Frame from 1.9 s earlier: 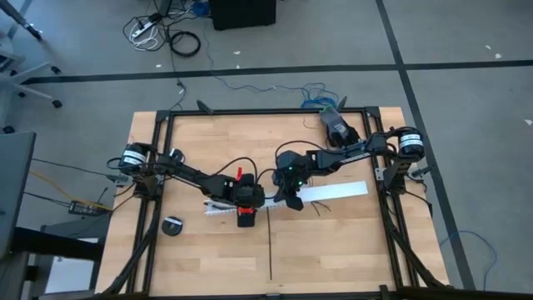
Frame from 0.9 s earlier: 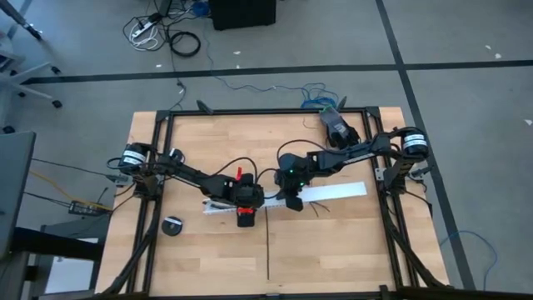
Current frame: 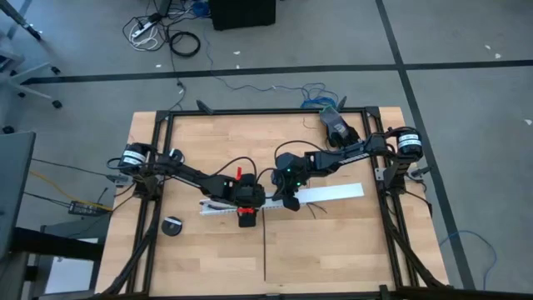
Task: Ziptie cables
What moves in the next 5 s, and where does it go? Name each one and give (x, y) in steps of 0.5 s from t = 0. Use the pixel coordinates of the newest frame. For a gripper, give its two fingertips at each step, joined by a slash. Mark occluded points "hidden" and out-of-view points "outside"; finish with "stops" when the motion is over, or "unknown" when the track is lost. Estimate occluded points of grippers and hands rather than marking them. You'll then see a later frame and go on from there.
robot's left gripper: (259, 195)/(259, 209) (259, 195)/(259, 209) (259, 196)/(259, 209) (259, 196)/(259, 208) (259, 196)/(260, 209) (261, 195)/(261, 210) (254, 188)/(255, 205) (249, 195)/(250, 211) (251, 181)/(253, 198) (244, 190)/(246, 207) (236, 200)/(236, 212)

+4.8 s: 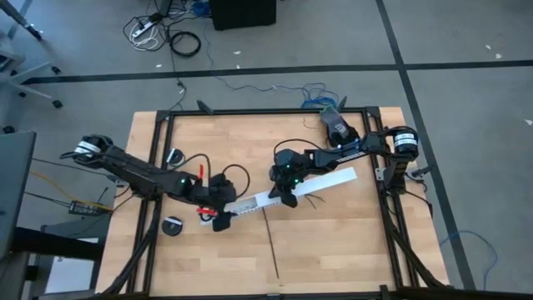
robot's left gripper: (236, 198)/(238, 214) (233, 201)/(233, 202) (237, 206)/(237, 206) (239, 205)/(239, 205) (242, 211)/(242, 212) (244, 213)/(244, 213) (246, 213)/(246, 213) (246, 212)/(246, 212) (248, 210)/(248, 210) (247, 201)/(247, 207) (249, 198)/(249, 205)
robot's right gripper: (271, 197)/(271, 197) (270, 196)/(270, 196) (270, 196)/(270, 196) (270, 196)/(270, 196) (271, 197)/(271, 197) (269, 197)/(269, 197) (268, 196)/(268, 196) (260, 201)/(260, 201) stops

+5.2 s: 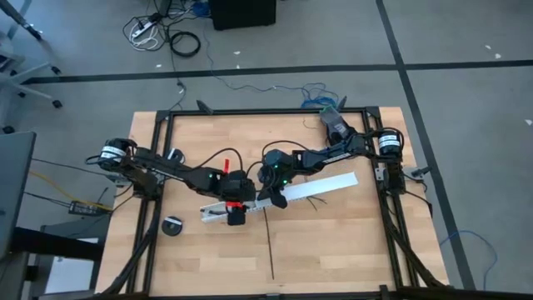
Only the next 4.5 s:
robot's right gripper: (261, 202)/(261, 202) (261, 203)/(261, 203) (261, 203)/(261, 203) (261, 203)/(261, 203) (261, 203)/(261, 203) (260, 204)/(260, 204) (259, 199)/(259, 199) (273, 200)/(273, 200) (272, 204)/(272, 204) (270, 206)/(270, 206)

